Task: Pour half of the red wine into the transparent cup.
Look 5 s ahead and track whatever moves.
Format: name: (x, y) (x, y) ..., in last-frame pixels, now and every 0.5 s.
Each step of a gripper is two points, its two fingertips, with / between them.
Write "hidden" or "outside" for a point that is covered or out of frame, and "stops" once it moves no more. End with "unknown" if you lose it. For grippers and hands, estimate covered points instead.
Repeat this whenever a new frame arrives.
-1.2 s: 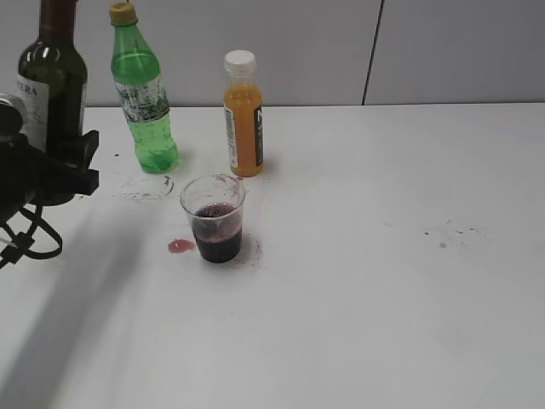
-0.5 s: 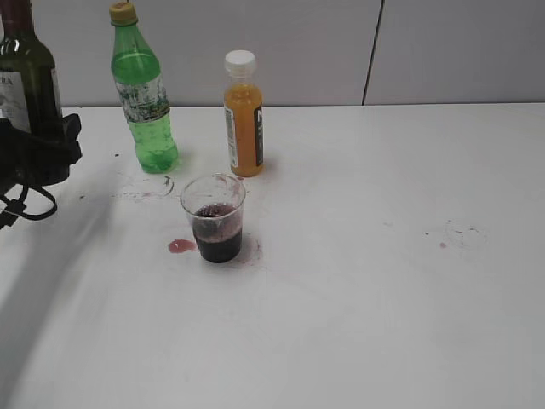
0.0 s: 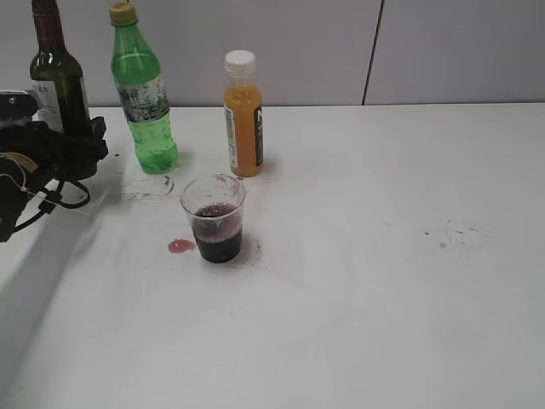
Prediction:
dark red wine bottle: (62, 97) (71, 109) (64, 119) (55, 131) (52, 132) (55, 125) (59, 124) (62, 125) stops
robot's left gripper: (62, 111)/(100, 114) (72, 122)/(108, 126) (66, 138)/(103, 141) (62, 149)/(99, 153) (59, 147)/(97, 151) (63, 137)/(101, 141) (73, 150)/(114, 155) (72, 146)/(115, 153) (31, 157)/(81, 163) outside/(18, 111) outside

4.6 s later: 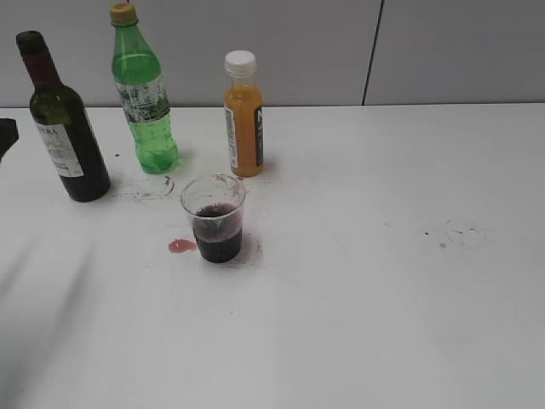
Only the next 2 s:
robot's left gripper: outside/(3, 114) outside outside outside outside

